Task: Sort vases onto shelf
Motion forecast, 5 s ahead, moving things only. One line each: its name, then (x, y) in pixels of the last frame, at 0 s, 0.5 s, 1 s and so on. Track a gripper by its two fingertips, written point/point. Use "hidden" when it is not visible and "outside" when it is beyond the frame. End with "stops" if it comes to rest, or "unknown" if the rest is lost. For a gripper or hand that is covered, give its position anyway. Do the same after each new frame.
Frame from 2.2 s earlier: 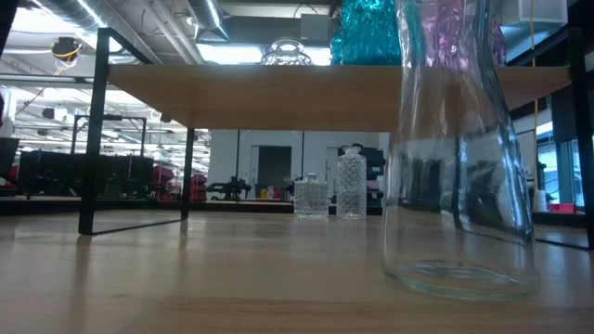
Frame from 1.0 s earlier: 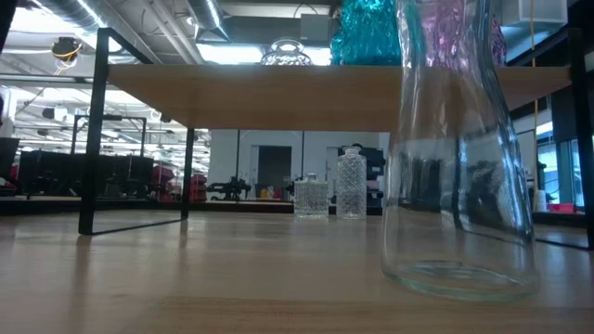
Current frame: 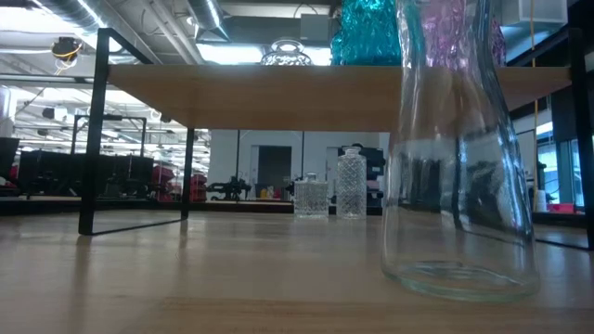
clear dimpled bud vase: hidden (252, 7) (272, 27) (284, 38) stops
left gripper: outside outside outside (306, 2)/(286, 16) (308, 1)/(283, 19) (298, 0)/(278, 21) (283, 0)/(272, 3) outside outside outside outside

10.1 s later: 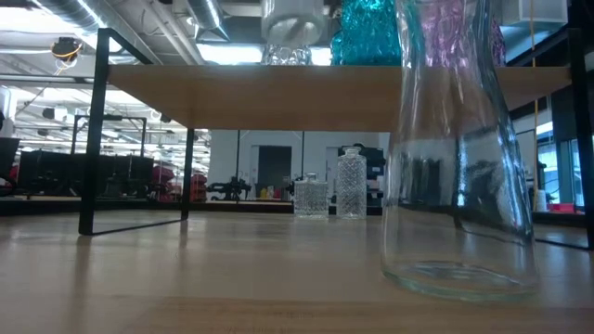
clear ribbed glass vase: (292, 9) (275, 21) (278, 24) (282, 27) stops
right gripper: outside outside outside outside outside outside outside outside (293, 100)/(308, 105) (291, 134)/(312, 139) (293, 160)/(317, 163)

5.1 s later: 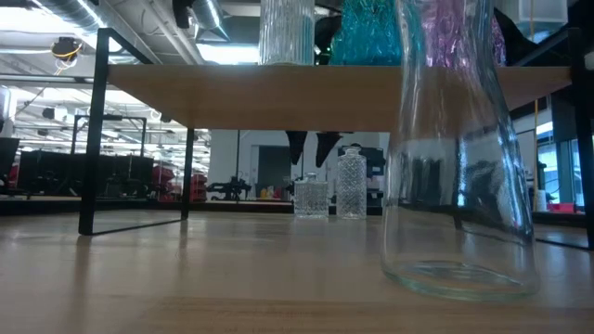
short square cut-glass vase: (311, 198) (308, 197) (298, 182) (265, 110) (228, 54) (221, 71) stops
right gripper: (294, 165)/(318, 167) (299, 175)/(319, 177) (292, 163)/(306, 165) (264, 87)/(278, 92) (234, 27)/(248, 34) (235, 31)/(243, 47) outside outside outside outside outside

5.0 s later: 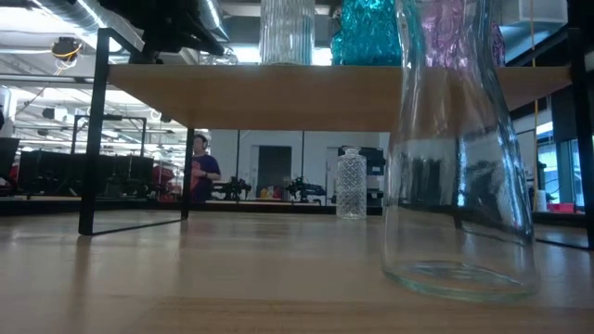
tall smooth clear vase: (456, 148) (456, 148) (456, 148) (456, 148) (456, 148) (456, 148) (451, 148) (436, 148) (422, 147) (411, 146) (400, 146)
right gripper: outside outside outside outside outside outside outside outside outside (406, 39)/(411, 61) (384, 22)/(401, 43)

